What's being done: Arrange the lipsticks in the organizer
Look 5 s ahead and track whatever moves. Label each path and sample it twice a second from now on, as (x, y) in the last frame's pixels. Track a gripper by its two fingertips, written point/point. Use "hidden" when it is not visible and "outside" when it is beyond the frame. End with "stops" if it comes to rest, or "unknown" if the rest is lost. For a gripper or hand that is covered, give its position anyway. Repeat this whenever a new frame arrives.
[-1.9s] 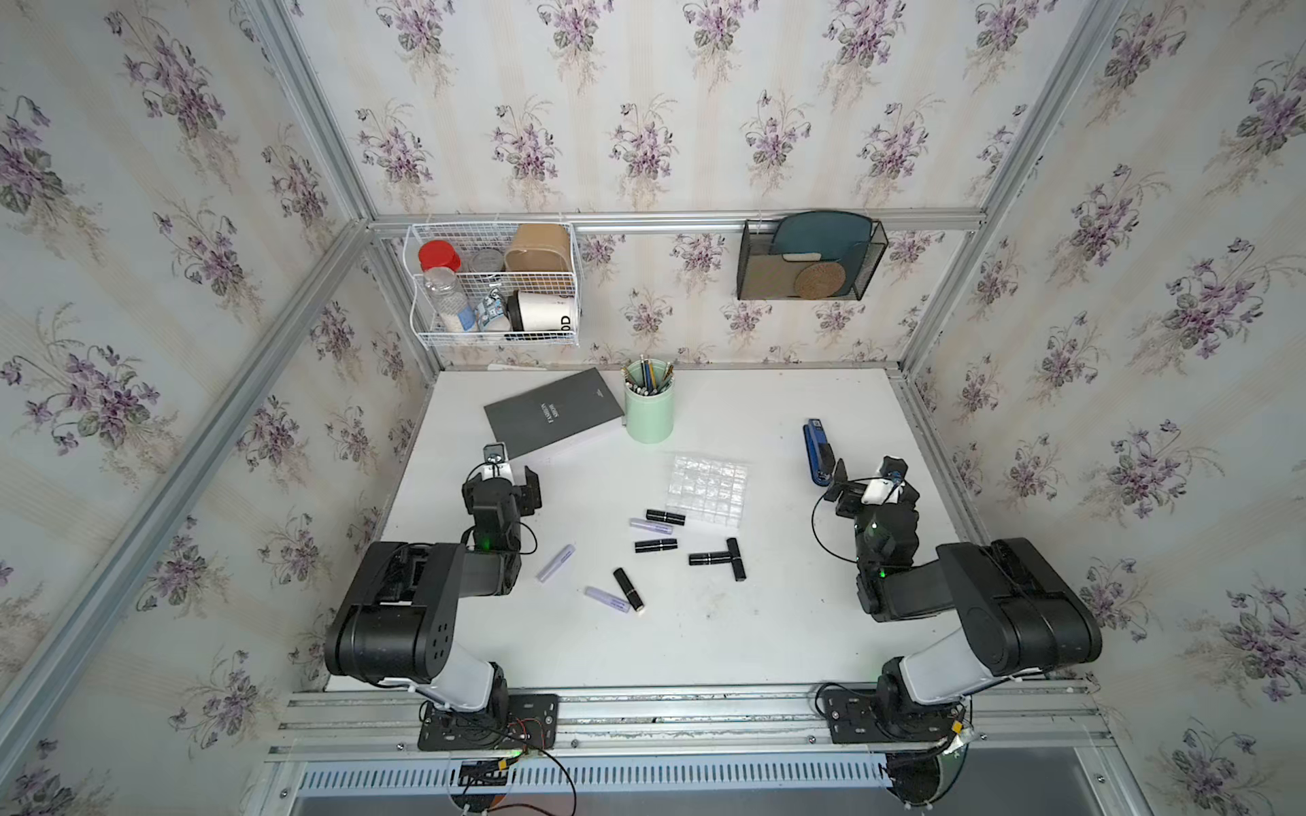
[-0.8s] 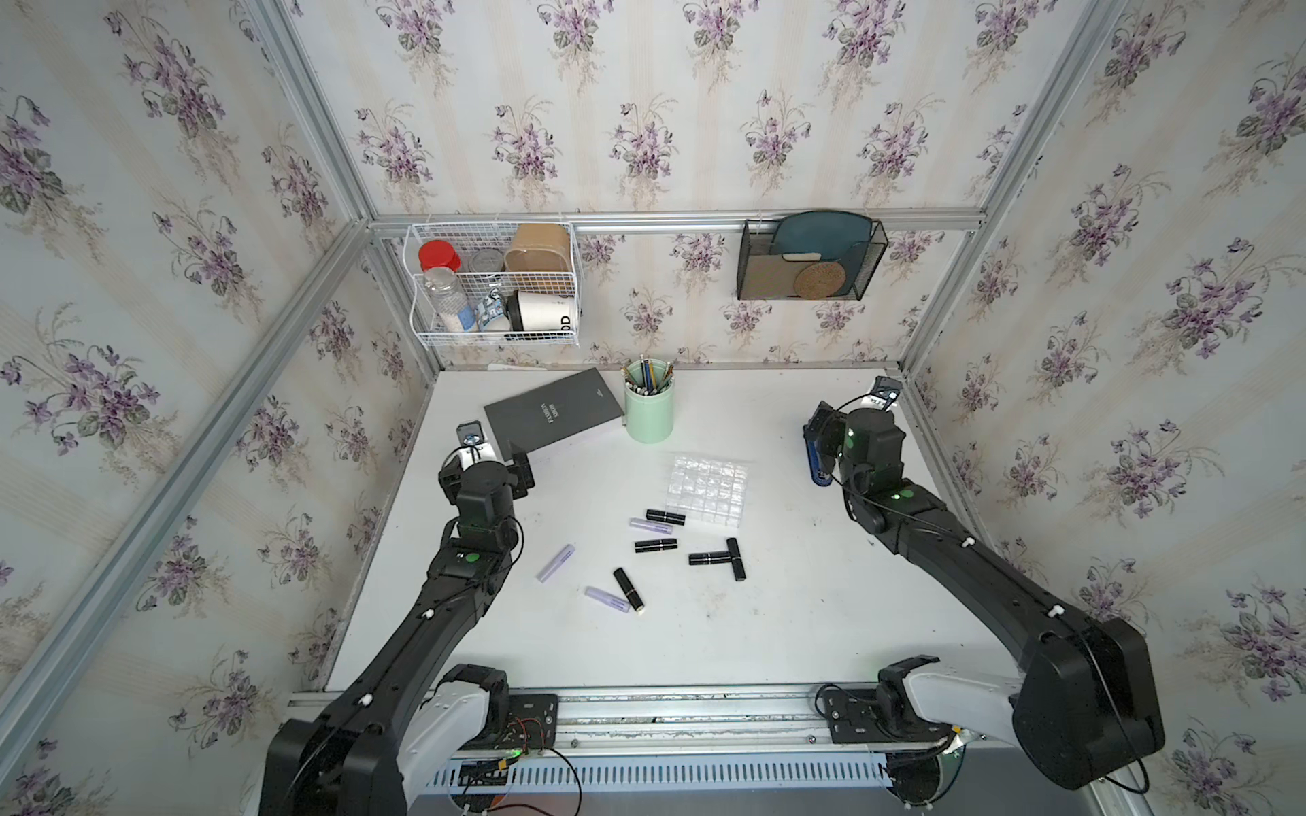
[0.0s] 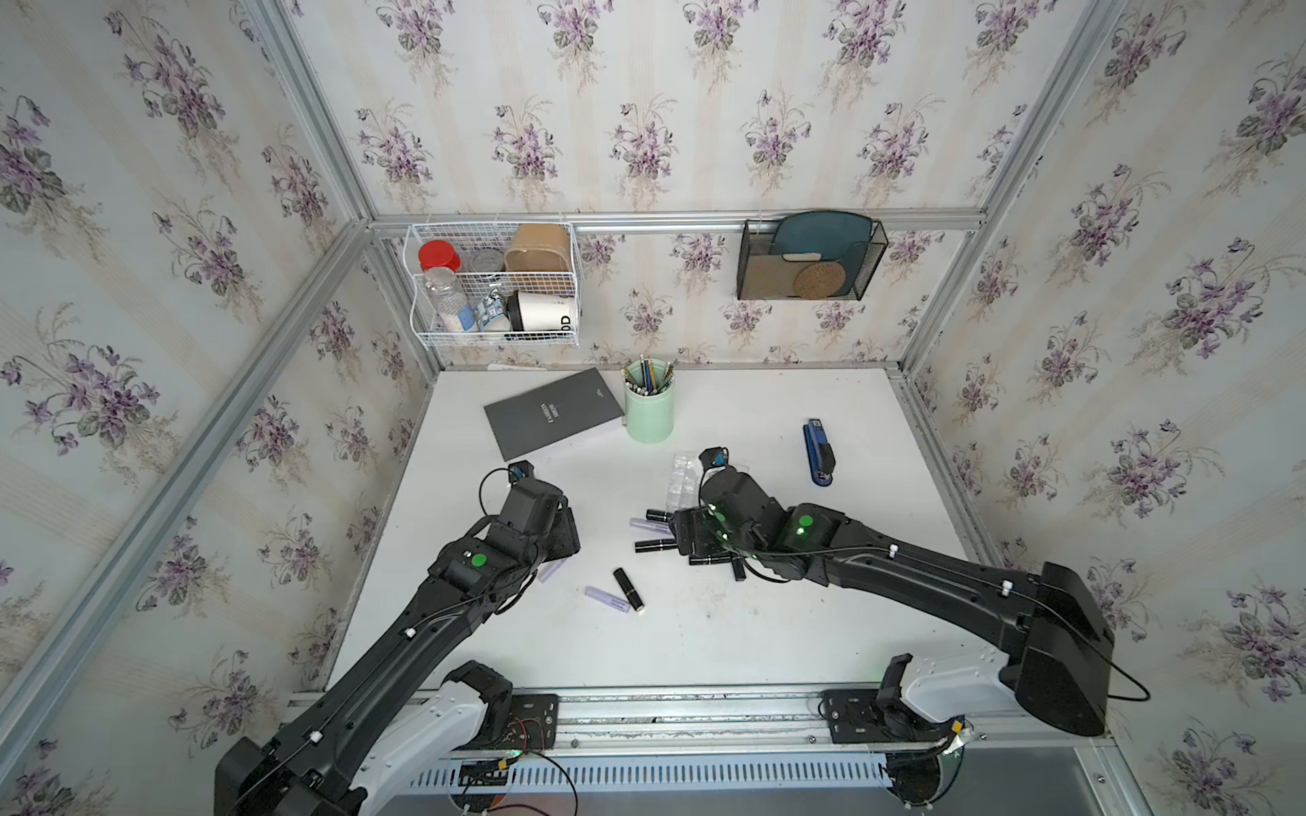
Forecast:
lilac lipstick tube: (606, 598) (606, 598) (606, 598) hidden hidden hidden (667, 492) (667, 490) (666, 495) stops
robot's left gripper: (534, 529)/(571, 521) (523, 563)/(564, 553) (499, 545)/(536, 524) (506, 550)/(542, 528) (506, 548)/(542, 528) (554, 536)/(589, 522) (670, 531)/(687, 533) (682, 509)/(684, 510) (671, 513)/(677, 517) stops
robot's right gripper: (672, 522)/(715, 512) (624, 547)/(660, 528) (592, 615)/(614, 589) (592, 607)/(608, 586) (588, 603)/(595, 594) (635, 493)/(642, 490) (658, 471)/(662, 470) (658, 472)/(661, 471) (674, 458)/(689, 460) (667, 483)/(675, 483) (664, 481)/(677, 483)

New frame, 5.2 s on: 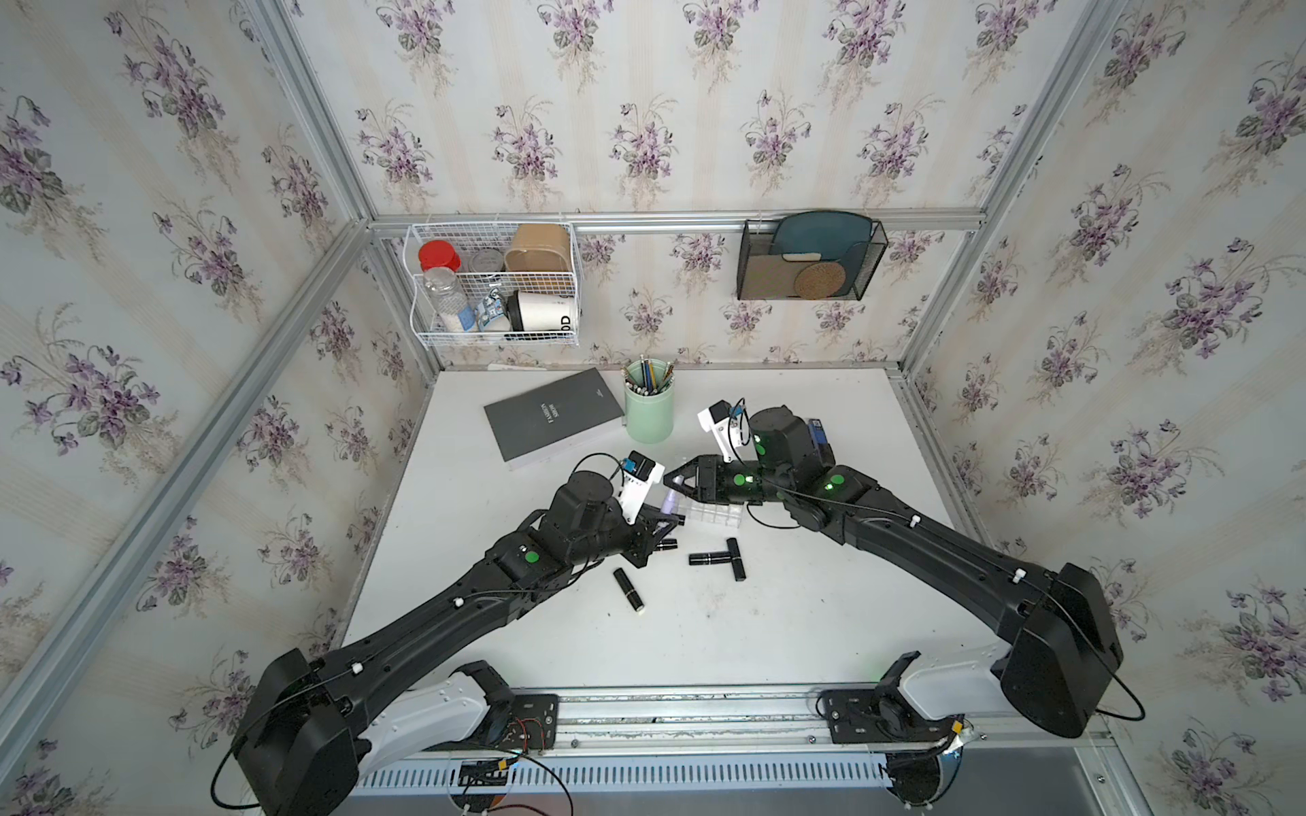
lilac lipstick tube: (669, 500) (682, 475) hidden hidden hidden hidden (680, 461) stops
robot's left gripper: (671, 517)/(677, 521) (651, 488)/(688, 508) (542, 493)/(585, 487) (533, 515)/(572, 501) (539, 515)/(575, 499) (522, 526)/(560, 509) (510, 558)/(546, 536) (459, 544)/(492, 513) stops
robot's right gripper: (665, 480)/(676, 481) (683, 454)/(689, 457) (696, 438)/(705, 439) (680, 427)/(688, 427) (680, 438)/(688, 438) (668, 429)/(693, 427) (592, 534)/(614, 517) (548, 551)/(566, 530) (534, 565)/(553, 541) (541, 594)/(560, 568) (531, 568)/(549, 549)

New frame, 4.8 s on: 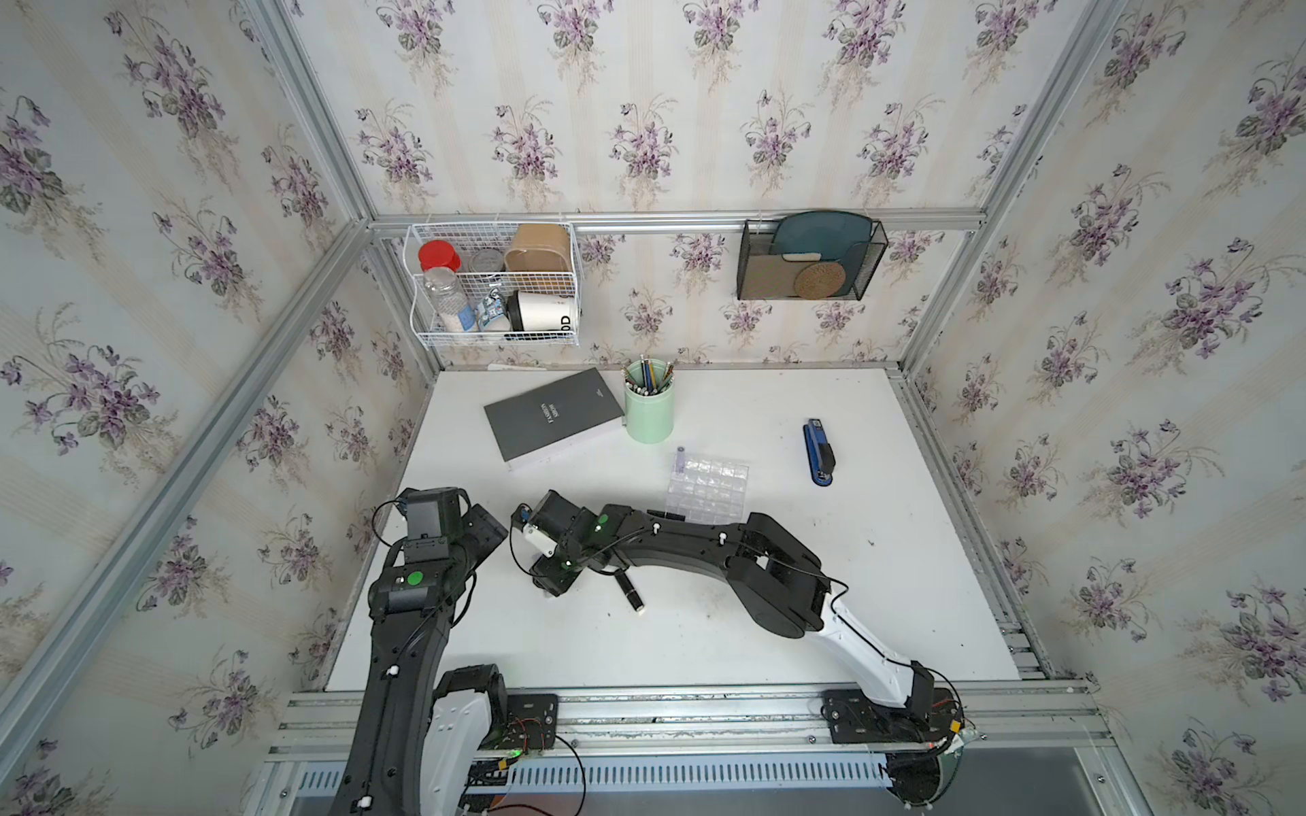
robot's left gripper: (461, 551)/(492, 520) (463, 548)/(492, 518) (478, 539)/(504, 513) (519, 518)/(549, 497) (635, 526)/(648, 522) (648, 503)/(654, 504) (642, 502)/(646, 504) (648, 512)/(653, 515) (646, 514)/(653, 518) (545, 488)/(593, 482) (531, 506)/(575, 495)
robot's right gripper: (536, 583)/(554, 561) (532, 557)/(545, 546) (549, 557)/(557, 550) (604, 499)/(612, 495) (622, 475)/(627, 475) (623, 480)/(626, 481) (625, 464)/(633, 468) (641, 477)/(650, 476) (640, 480)/(645, 481) (709, 432)/(717, 433) (694, 434)/(703, 434)

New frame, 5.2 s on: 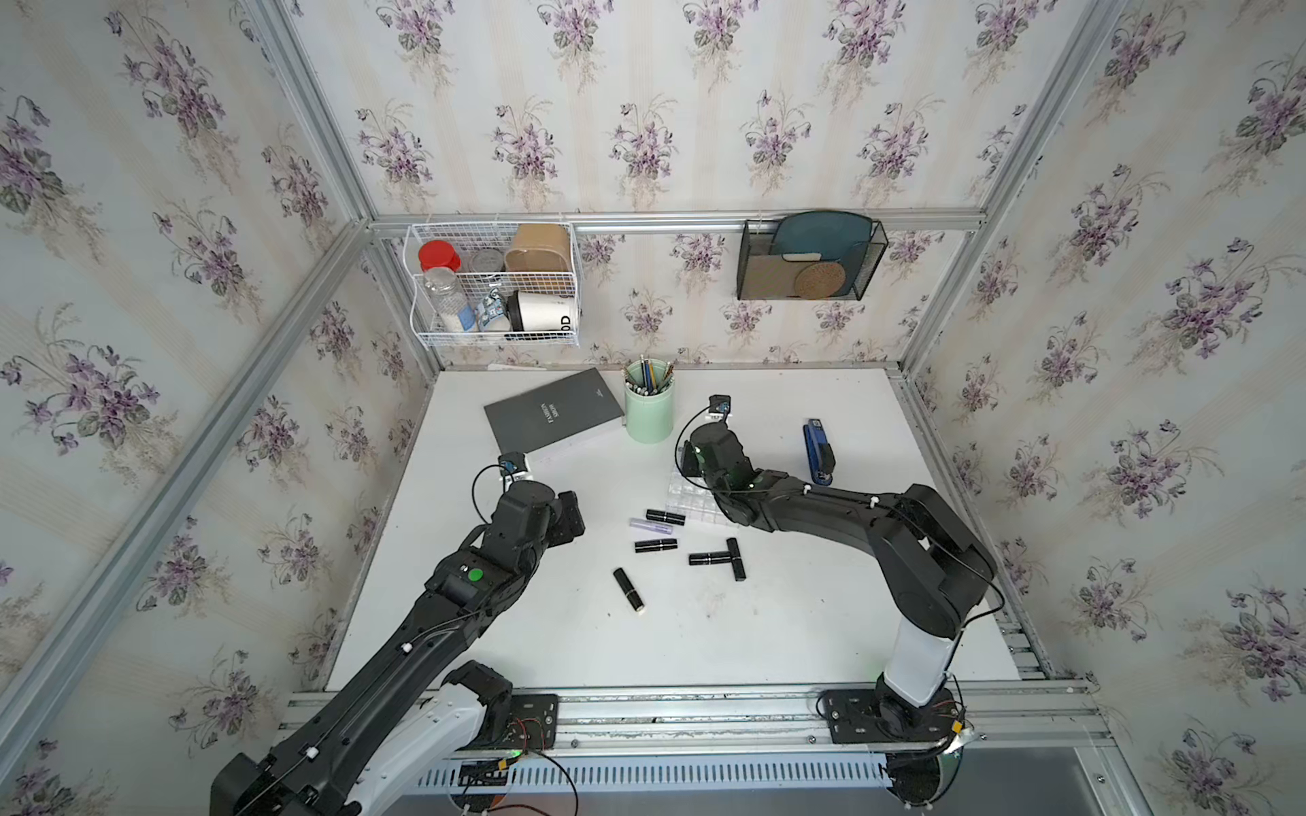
lilac lipstick tube: (651, 526) (651, 526) (651, 526) (651, 526) hidden hidden hidden hidden hidden (616, 496) (630, 491)
black lipstick: (655, 545) (655, 545) (655, 545) (655, 545) (655, 545) (655, 545) (655, 551) (654, 563) (653, 575) (652, 583) (651, 585)
robot's left gripper: (531, 508)/(574, 497) (532, 508)/(574, 496) (529, 511)/(571, 498) (524, 522)/(563, 510) (537, 549)/(562, 536) (550, 550)/(574, 536) (555, 549)/(578, 535) (558, 537)/(581, 524) (593, 544)/(613, 536) (629, 522)/(635, 521) (635, 511)/(639, 512)
robot's right gripper: (693, 437)/(702, 437) (694, 444)/(702, 444) (689, 441)/(703, 442) (664, 476)/(684, 473) (634, 529)/(646, 521) (633, 533)/(647, 522) (638, 534)/(650, 524) (620, 510)/(627, 504) (615, 489)/(622, 487) (609, 493)/(613, 494) (646, 455)/(655, 459)

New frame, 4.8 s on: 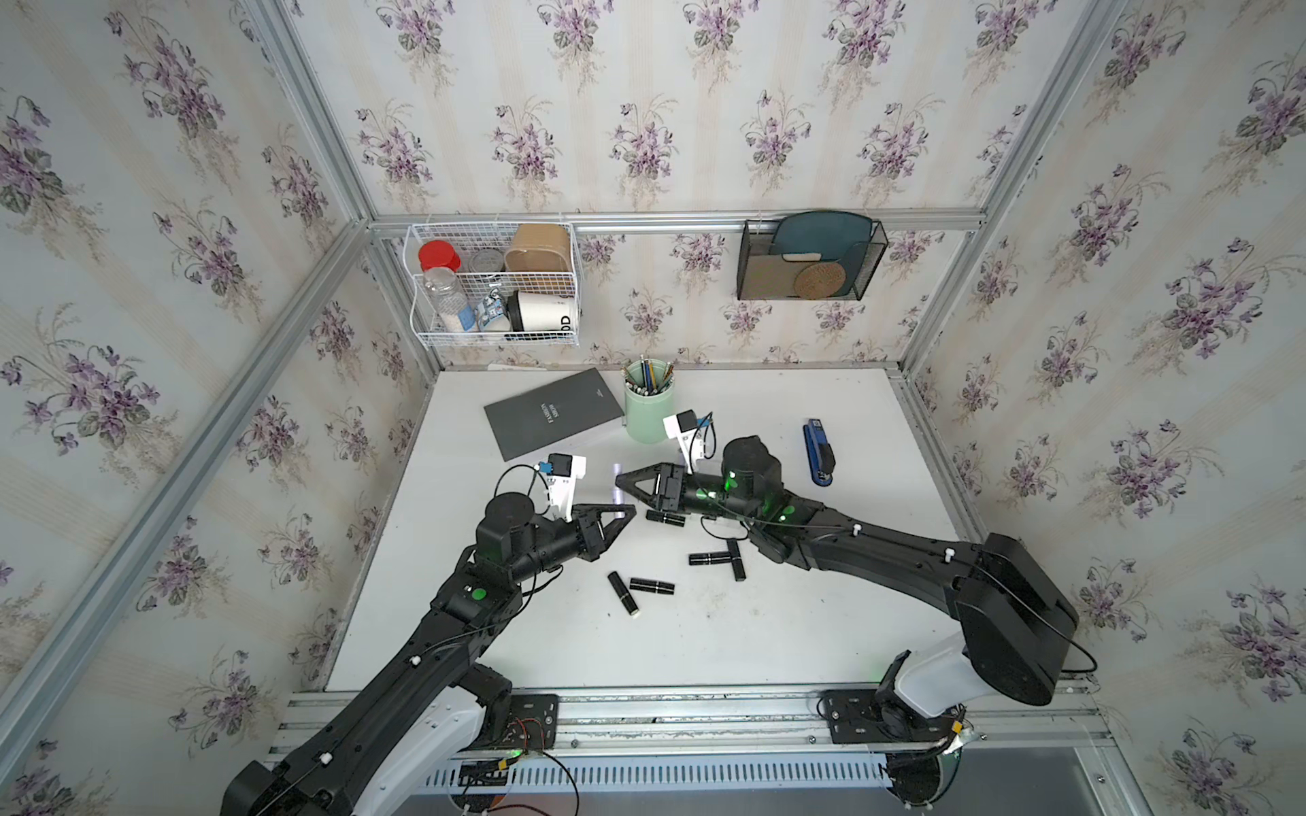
lilac lipstick tube: (618, 490) (654, 494) (665, 494) (694, 483) hidden hidden hidden hidden hidden hidden (704, 467)
robot's left gripper: (631, 510)/(634, 510) (666, 515)/(670, 518) (671, 518)/(675, 521) (591, 514)/(620, 511) (585, 526)/(612, 519) (587, 528)/(613, 522) (586, 529)/(612, 522) (582, 523)/(608, 517) (574, 522)/(601, 517) (572, 541)/(596, 532) (569, 541)/(594, 531)
robot's right gripper: (618, 479)/(627, 481) (660, 484)/(669, 481) (660, 488)/(663, 487) (701, 465)/(705, 467) (710, 447)/(719, 448) (704, 444)/(713, 444) (704, 453)/(712, 453) (699, 446)/(718, 446) (673, 507)/(697, 498) (635, 527)/(657, 510) (643, 531)/(663, 514)

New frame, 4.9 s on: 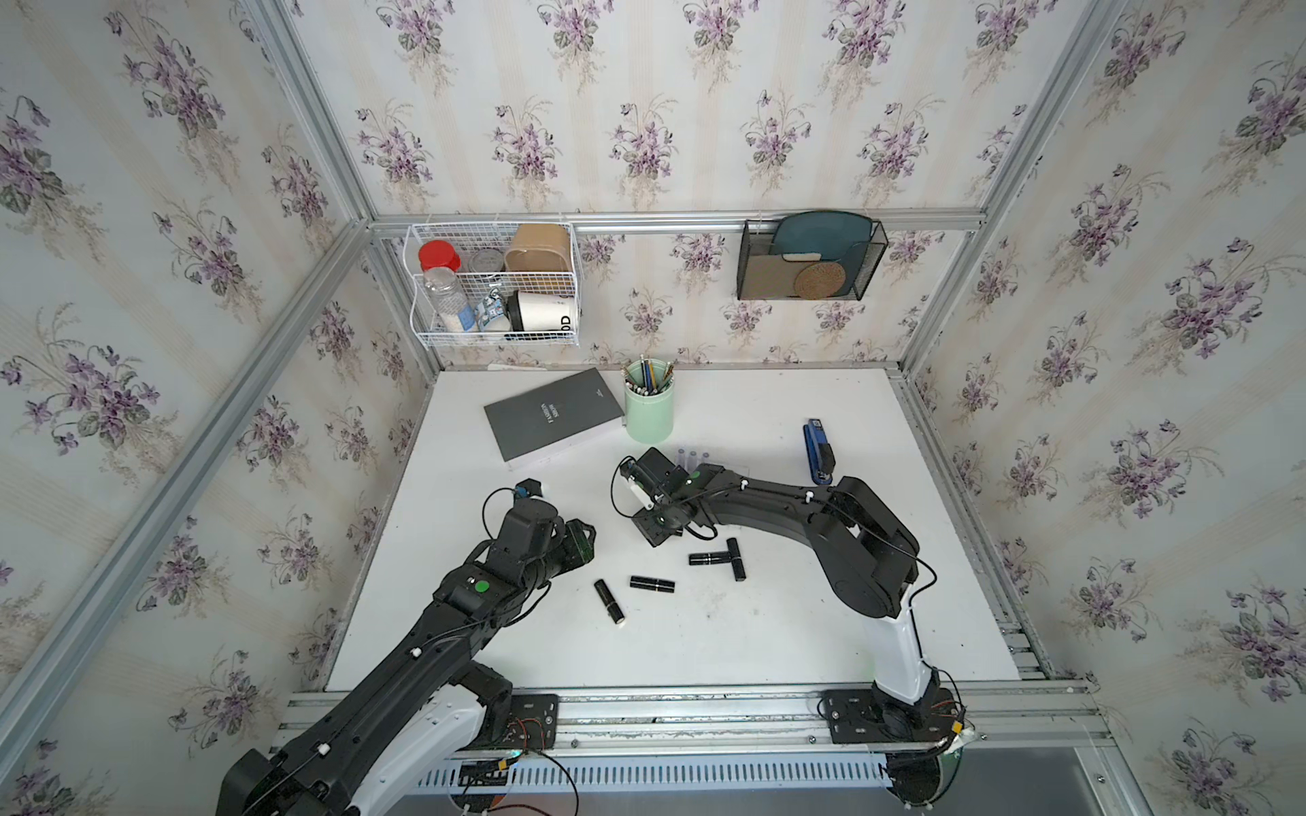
black lipstick: (661, 530) (661, 534) (651, 500) (649, 508) (652, 504) (655, 501) (661, 506) hidden hidden hidden hidden
robot's left gripper: (569, 540)/(593, 530) (571, 541)/(595, 531) (576, 532)/(606, 524) (663, 536)/(674, 541) (666, 523)/(671, 527) (657, 518)/(665, 524) (661, 524)/(669, 531) (665, 518)/(674, 524) (616, 500)/(646, 511) (610, 504)/(640, 513) (614, 513)/(643, 518)
robot's right gripper: (643, 530)/(663, 513) (648, 534)/(659, 525) (640, 490)/(649, 485) (637, 501)/(642, 497) (641, 493)/(643, 490) (657, 472)/(668, 468) (658, 489)/(667, 487) (660, 501)/(665, 501) (680, 495)/(688, 487) (691, 460)/(701, 452) (722, 449)/(732, 449)

